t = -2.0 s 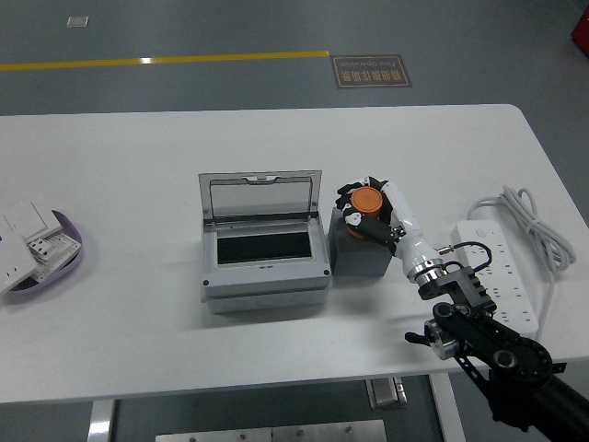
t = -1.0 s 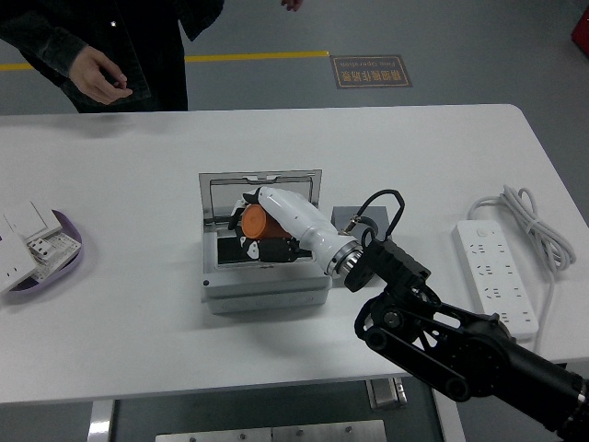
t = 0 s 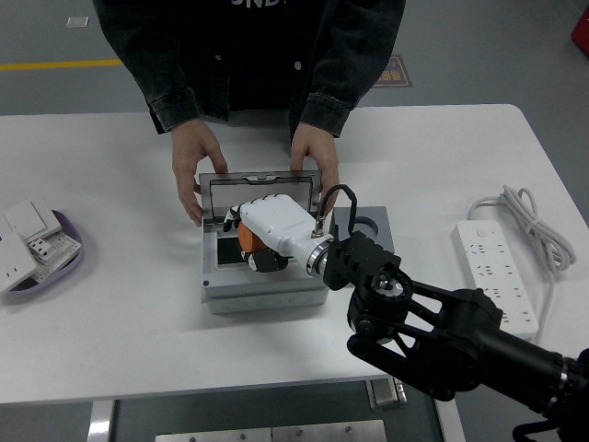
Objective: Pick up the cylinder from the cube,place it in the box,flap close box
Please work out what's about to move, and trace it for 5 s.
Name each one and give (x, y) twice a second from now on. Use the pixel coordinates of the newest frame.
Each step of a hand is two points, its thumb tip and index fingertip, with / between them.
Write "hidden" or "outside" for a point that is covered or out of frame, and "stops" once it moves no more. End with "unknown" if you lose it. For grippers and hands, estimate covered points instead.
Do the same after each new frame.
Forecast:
orange cylinder: (264, 237) (273, 243) (283, 244) (283, 244) (283, 244) hidden (283, 244) stops
tinted transparent box lid: (261, 196) (261, 196) (261, 196) (260, 195) (260, 197) (261, 228) (259, 243) stops
white and black robot hand: (243, 255)/(225, 227) (237, 260)/(225, 228) (223, 215)/(220, 180) (245, 186)/(245, 155) (248, 203)/(247, 172) (251, 239)/(249, 210) (252, 252)/(255, 226) (292, 198)/(288, 175) (358, 156)/(357, 138) (385, 155)/(387, 137) (391, 155)/(397, 136)
human hand on the left: (224, 173)/(200, 225) (225, 173)/(200, 226) (225, 173)/(201, 227) (225, 172)/(201, 227) (224, 174)/(201, 227) (221, 187)/(196, 231) (139, 128)/(131, 161) (41, 107)/(31, 113) outside outside outside
human hand on the right: (295, 171)/(325, 214) (297, 171)/(323, 215) (298, 170)/(324, 214) (299, 169)/(323, 216) (299, 171)/(323, 216) (296, 184)/(328, 212) (291, 166)/(317, 184) outside outside outside outside

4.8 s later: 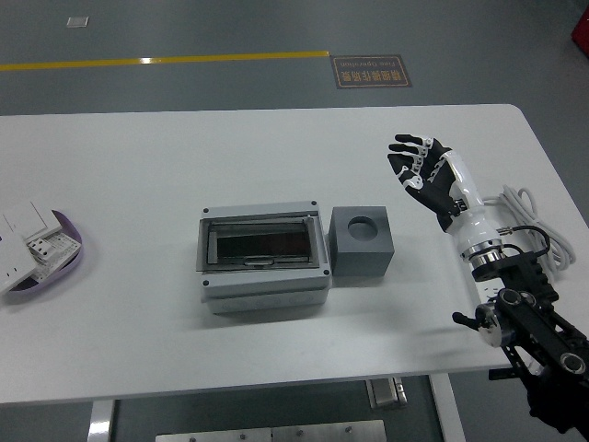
white and black robot hand: (389, 156)/(396, 137) (393, 154)/(399, 135) (409, 139)/(417, 121) (425, 123)/(435, 105) (413, 133)/(422, 115) (395, 142)/(403, 123) (377, 149)/(384, 131) (377, 154)/(382, 136) (389, 148)/(396, 131) (393, 149)/(400, 129) (396, 149)/(404, 127)

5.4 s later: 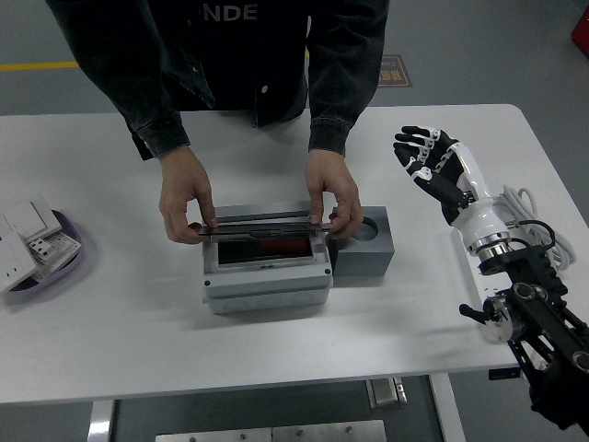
orange cylinder: (283, 244) (283, 244) (283, 244) (283, 244) hidden hidden hidden (363, 216) (366, 218) (366, 218) (360, 215)
light grey plastic box: (267, 258) (267, 258) (267, 258) (267, 257) (268, 257) (267, 257) (267, 258) (264, 258) (260, 258) (251, 238) (251, 238)
tinted transparent box lid: (263, 229) (262, 209) (260, 197) (260, 197) (260, 197) (260, 197) (260, 197) (260, 199) (260, 200) (246, 187) (246, 187)
white and black robot hand: (395, 147)/(402, 129) (395, 146)/(401, 132) (395, 145)/(401, 133) (396, 144)/(401, 132) (402, 143)/(407, 131) (411, 142)/(417, 129) (415, 141)/(423, 128) (414, 143)/(422, 131) (410, 147)/(417, 134) (378, 169)/(385, 155) (363, 177)/(369, 161)
human hand on the left: (214, 226)/(202, 239) (207, 208)/(211, 221) (203, 209)/(209, 218) (203, 209)/(209, 219) (202, 209)/(209, 219) (202, 209)/(209, 219) (203, 209)/(209, 219) (204, 209)/(206, 224) (204, 208)/(198, 236) (191, 189)/(189, 216) (25, 89)/(26, 118)
human hand on the right: (315, 222)/(330, 233) (320, 198)/(316, 213) (295, 220)/(277, 225) (247, 276)/(216, 263) (243, 280)/(211, 265) (248, 279)/(209, 265) (295, 244)/(276, 245) (334, 190)/(363, 217) (277, 179)/(323, 224) (322, 204)/(394, 215) (292, 131)/(328, 121)

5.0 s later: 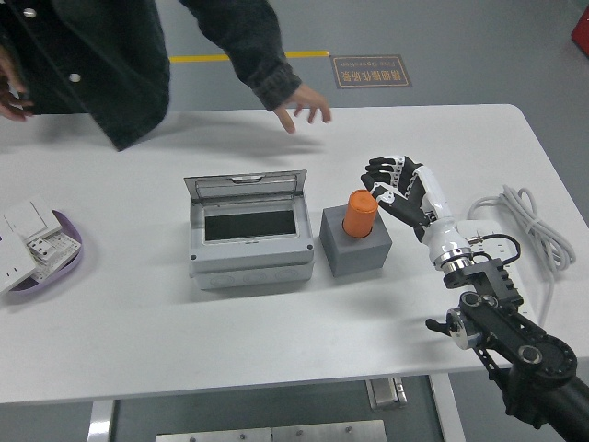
orange cylinder: (360, 215) (360, 215) (360, 215) (360, 215) (360, 215) (359, 214) (333, 200) (263, 220) (254, 217) stops
white and black robot hand: (363, 177)/(369, 161) (340, 183)/(346, 166) (333, 197)/(339, 179) (332, 203)/(337, 186) (335, 206)/(336, 189) (339, 206)/(334, 191) (309, 198)/(301, 184) (237, 231)/(227, 210) (229, 233)/(218, 211) stops
human hand on the left: (25, 89)/(26, 118) outside outside outside outside outside (77, 68)/(86, 82) (140, 112)/(144, 132) (190, 146)/(179, 188) (206, 157)/(189, 209) (204, 157)/(189, 208)
human hand on the right: (292, 131)/(328, 121) outside outside outside outside outside (130, 6)/(137, 11) (262, 70)/(276, 83) (285, 132)/(308, 164) (280, 155)/(307, 197) (280, 155)/(308, 200)

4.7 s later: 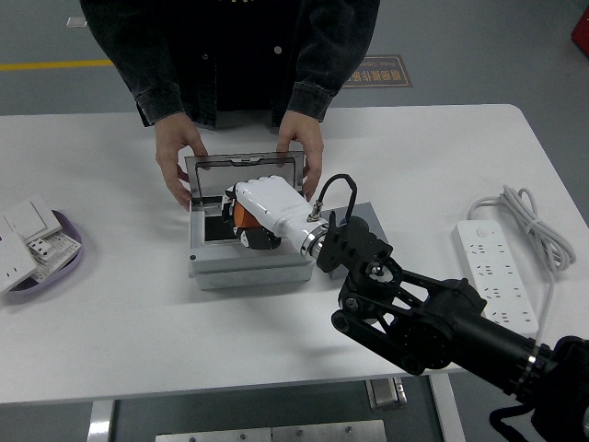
orange cylinder: (260, 215) (259, 219) (252, 227) stops
tinted transparent box lid: (246, 177) (246, 177) (246, 177) (245, 179) (245, 180) (245, 194) (251, 221) stops
white and black robot hand: (236, 230)/(224, 210) (233, 236)/(219, 213) (213, 249)/(211, 215) (206, 203)/(211, 160) (230, 179)/(237, 140) (236, 215)/(239, 173) (234, 253)/(234, 209) (282, 193)/(281, 162) (353, 161)/(356, 138) (375, 164)/(380, 143) (394, 161)/(401, 141)
human hand on the left: (205, 157)/(189, 208) (203, 157)/(189, 208) (205, 157)/(189, 208) (206, 160)/(189, 208) (206, 160)/(189, 208) (209, 167)/(187, 210) (178, 150)/(161, 190) (64, 56)/(67, 86) outside outside outside
human hand on the right: (281, 155)/(307, 199) (279, 155)/(308, 201) (280, 155)/(308, 201) (280, 156)/(309, 201) (278, 157)/(309, 201) (278, 161)/(312, 200) (262, 153)/(290, 184) (196, 104)/(208, 111) outside outside outside

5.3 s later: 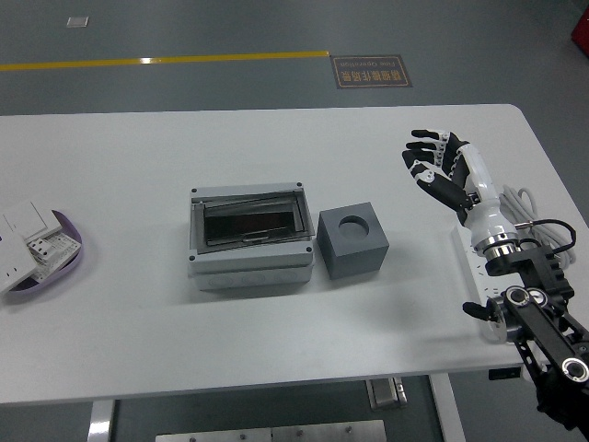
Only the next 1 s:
white and black robot hand: (403, 153)/(412, 133) (416, 142)/(424, 122) (418, 141)/(427, 122)

